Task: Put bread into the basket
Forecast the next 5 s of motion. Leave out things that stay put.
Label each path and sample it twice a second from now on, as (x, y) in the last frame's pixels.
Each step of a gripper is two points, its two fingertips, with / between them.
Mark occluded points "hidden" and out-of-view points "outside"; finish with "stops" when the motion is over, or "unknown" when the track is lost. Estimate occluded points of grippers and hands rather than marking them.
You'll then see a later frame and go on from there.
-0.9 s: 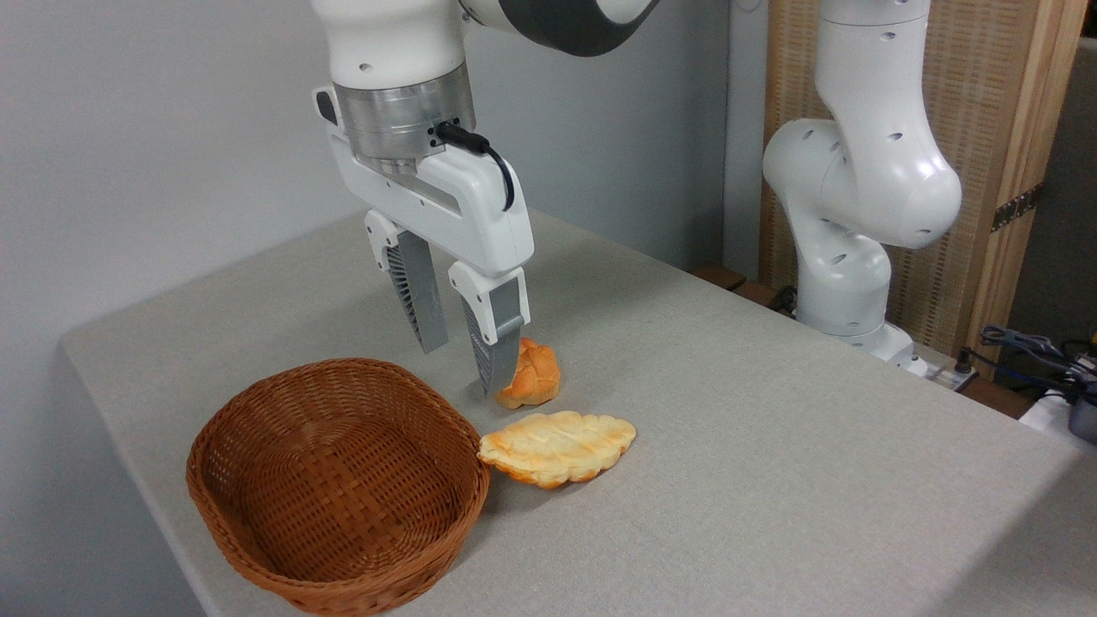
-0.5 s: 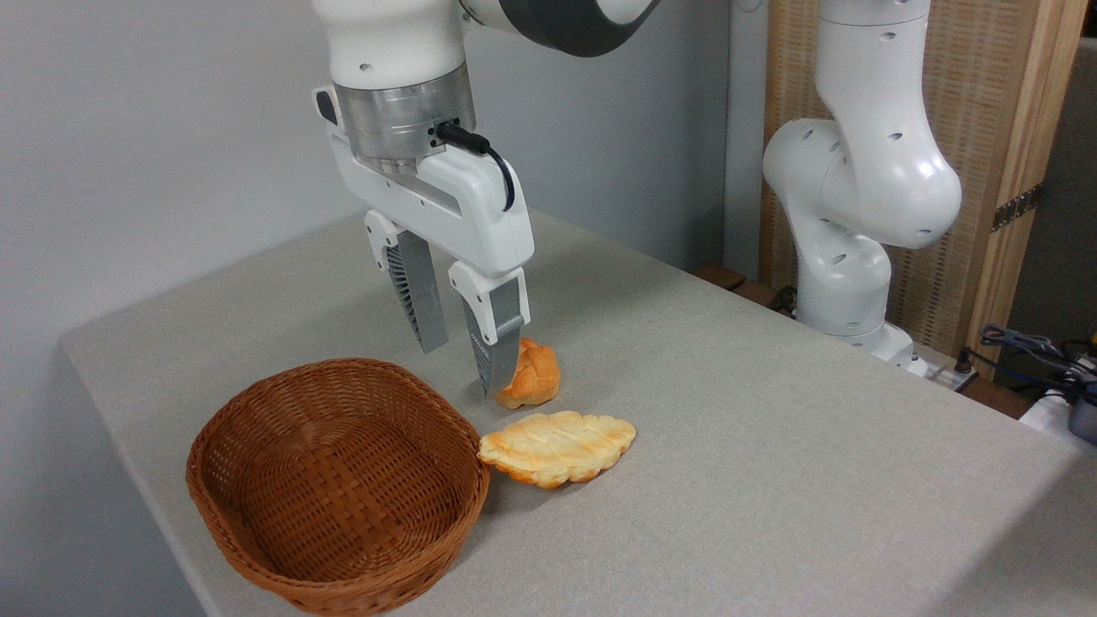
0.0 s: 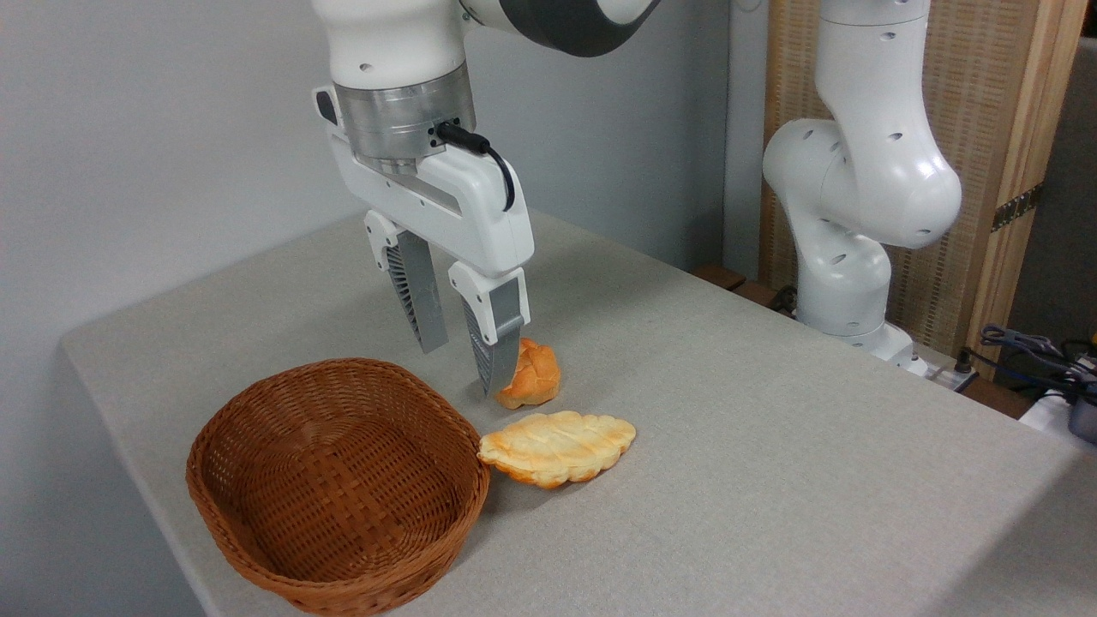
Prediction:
robot gripper: (435, 348)/(497, 392) (435, 348)/(497, 392) (437, 348)/(498, 392) (444, 355)/(503, 402) (485, 371)/(534, 426) (524, 399)/(564, 459) (527, 405)/(568, 466) (522, 410)/(567, 470) (522, 418)/(565, 478) (525, 424)/(569, 484) (530, 430)/(566, 478)

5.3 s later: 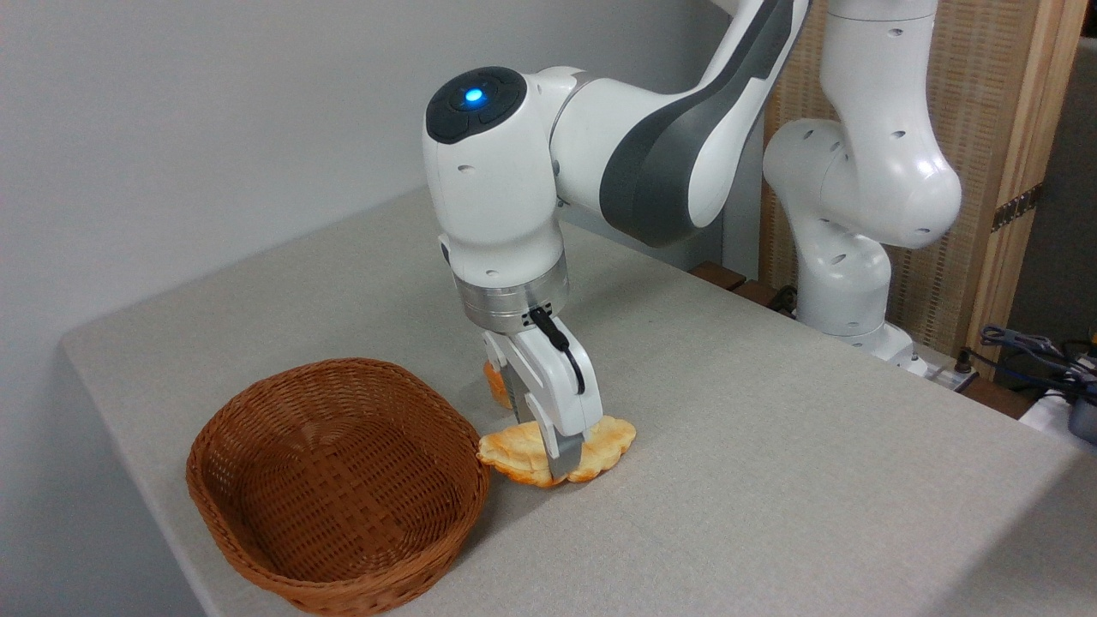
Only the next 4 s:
long pale bread: (557, 451) (552, 446) (509, 417) (398, 403) (369, 421) (367, 427) (346, 480) (333, 516) (333, 516)
robot gripper: (533, 434)/(564, 475) (536, 433)/(558, 461) (497, 399)/(519, 427) (390, 380)/(410, 412) (357, 393)/(381, 439) (353, 394)/(382, 450) (350, 394)/(383, 455) (358, 380)/(401, 442) (409, 349)/(463, 401)

